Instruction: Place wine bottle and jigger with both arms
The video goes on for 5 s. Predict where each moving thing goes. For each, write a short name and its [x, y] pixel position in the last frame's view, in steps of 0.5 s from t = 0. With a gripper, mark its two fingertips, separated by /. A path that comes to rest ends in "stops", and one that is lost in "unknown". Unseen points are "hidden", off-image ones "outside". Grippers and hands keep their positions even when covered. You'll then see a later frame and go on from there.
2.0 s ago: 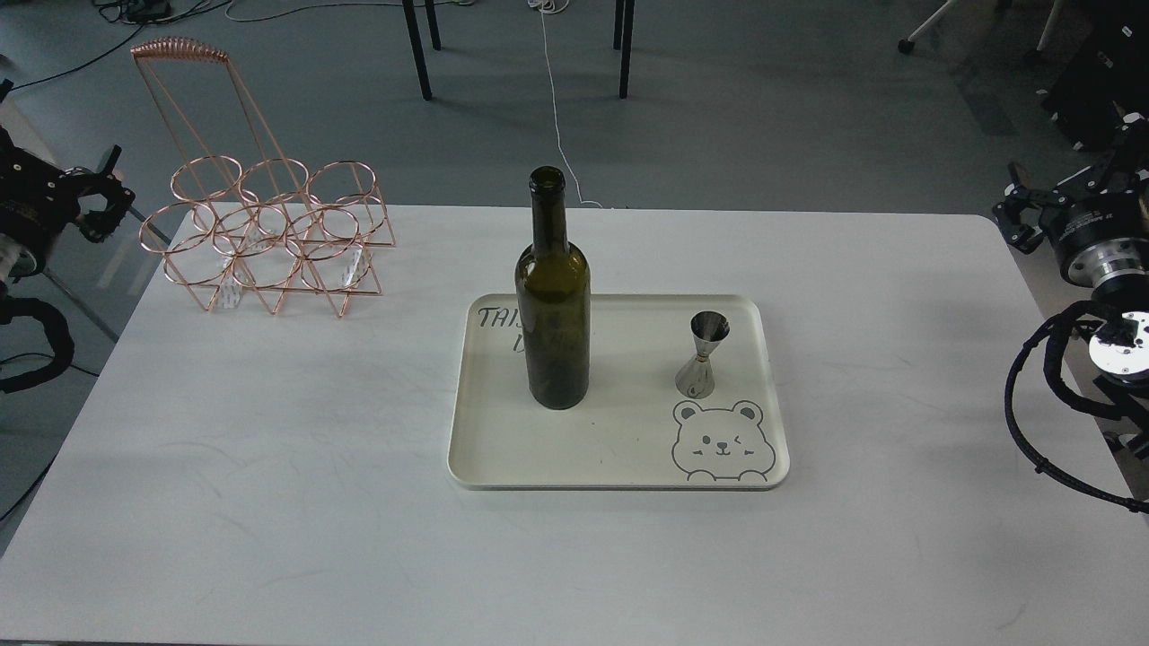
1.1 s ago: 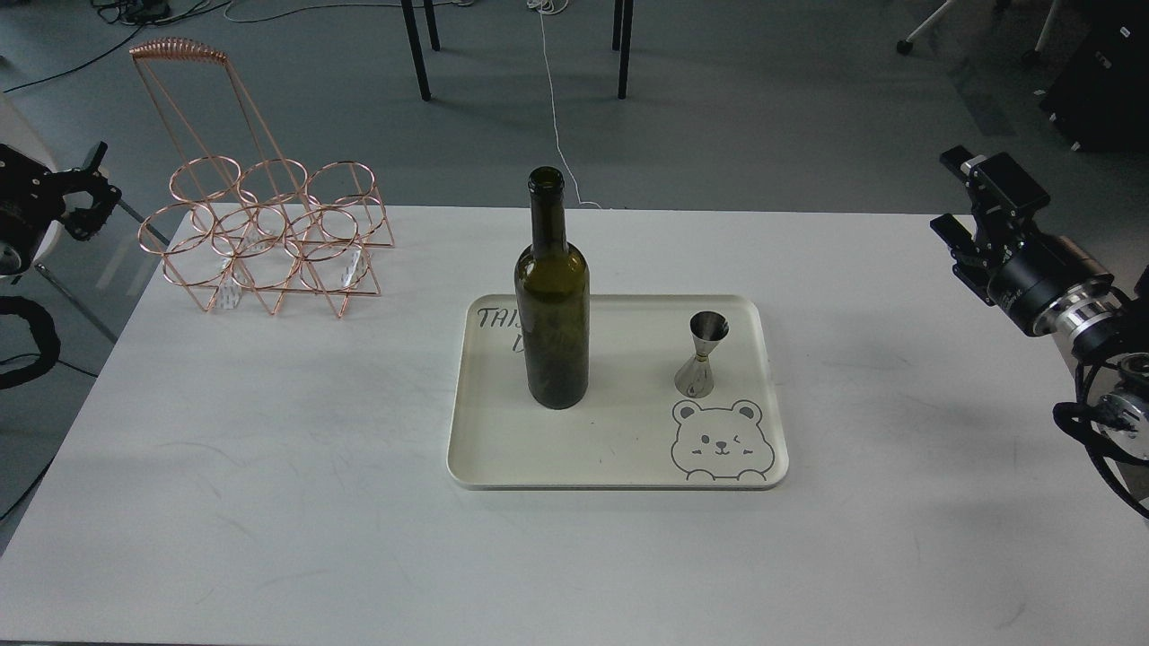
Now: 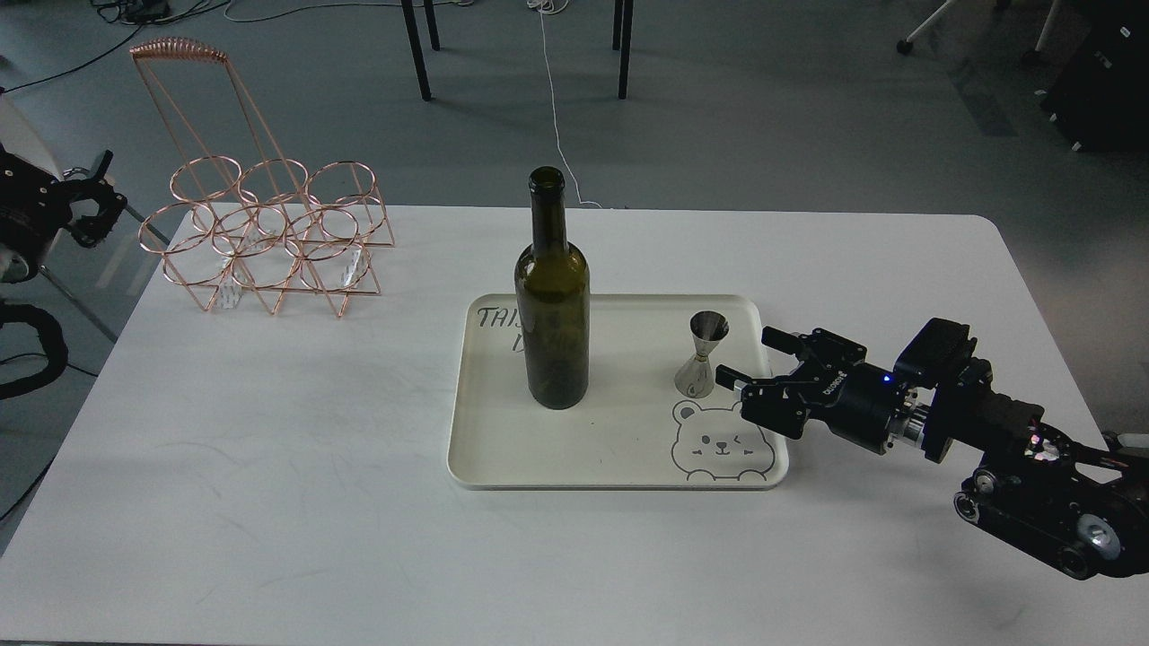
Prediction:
steel jigger: [702, 355] [702, 355] [702, 355] [702, 352] [709, 338] [860, 320] [876, 339] [882, 361] stops
robot's left gripper: outside/[97, 149] outside/[88, 147] outside/[86, 147] outside/[79, 144] outside/[74, 140] outside/[56, 130] outside/[53, 128] outside/[52, 126] outside/[44, 100] outside/[111, 105] [392, 177]/[347, 188]
robot's right gripper: [717, 374]/[758, 340] [679, 363]/[708, 337] [688, 355]/[703, 342] [693, 352]/[697, 348] [696, 336]/[700, 333] [847, 316]/[851, 315] [875, 340]/[888, 336] [854, 369]/[891, 358] [974, 287]/[1028, 282] [1034, 4]/[1072, 39] outside/[1058, 3]

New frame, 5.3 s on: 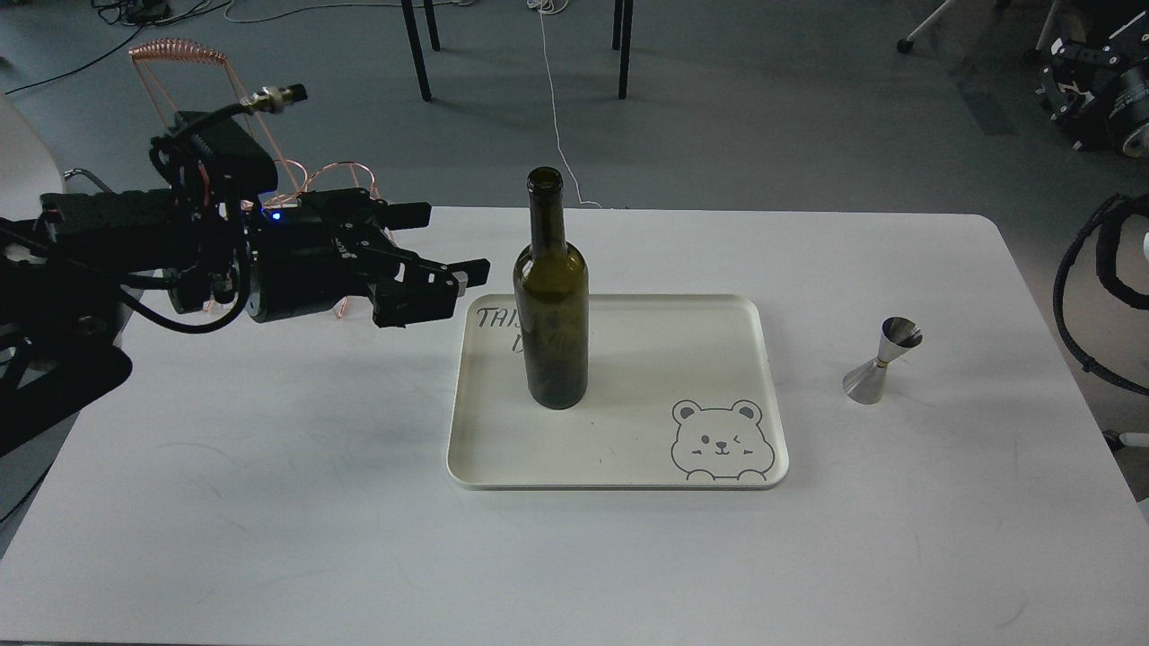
dark green wine bottle: [553, 298] [553, 298] [553, 298] [471, 211] [324, 117] [271, 115] [280, 137] [293, 162] [308, 189] [308, 194] [306, 199]
robot's left gripper: [485, 262]/[429, 216] [583, 242]/[534, 197] [582, 208]/[566, 196] [504, 109]/[495, 104] outside outside outside [280, 47]/[252, 41] [307, 77]/[249, 68] [290, 86]/[272, 83] [299, 91]/[266, 86]
robot's right gripper: outside/[1067, 6] outside/[1059, 43] outside/[1059, 52] stops

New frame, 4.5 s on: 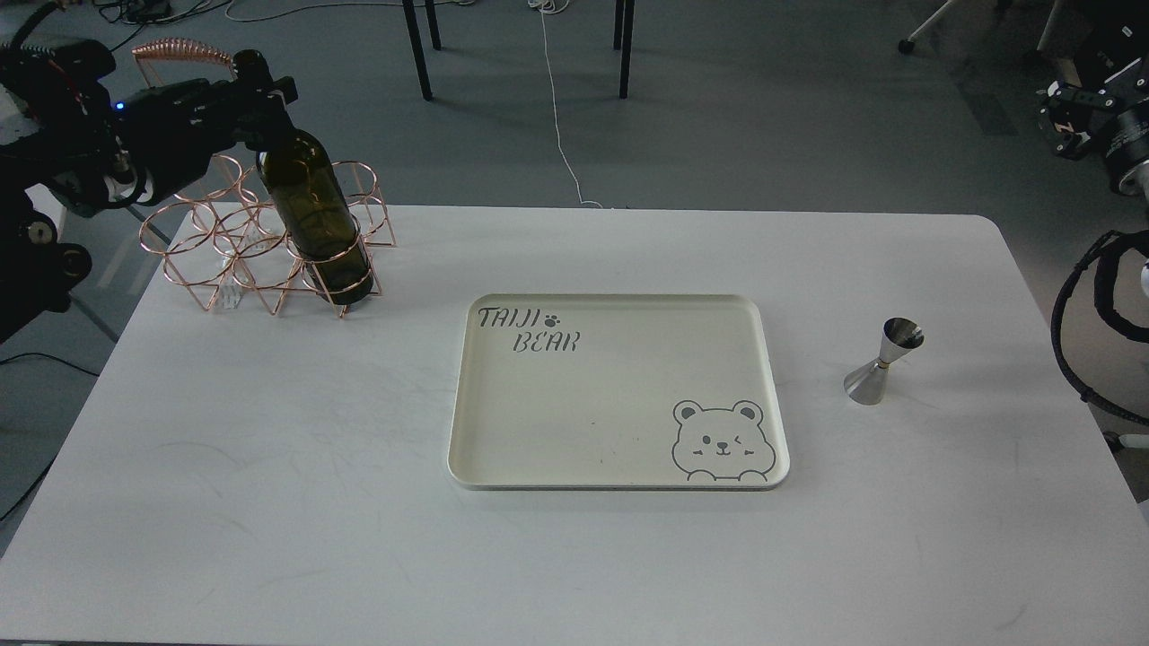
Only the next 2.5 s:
robot's left gripper: [292, 84]/[270, 81] [294, 90]/[271, 86] [314, 89]/[250, 83] outside outside outside
robot's right gripper: outside/[1064, 53] outside/[1063, 53] outside/[1065, 52] outside/[1065, 52] outside/[1117, 31] outside/[1127, 27]

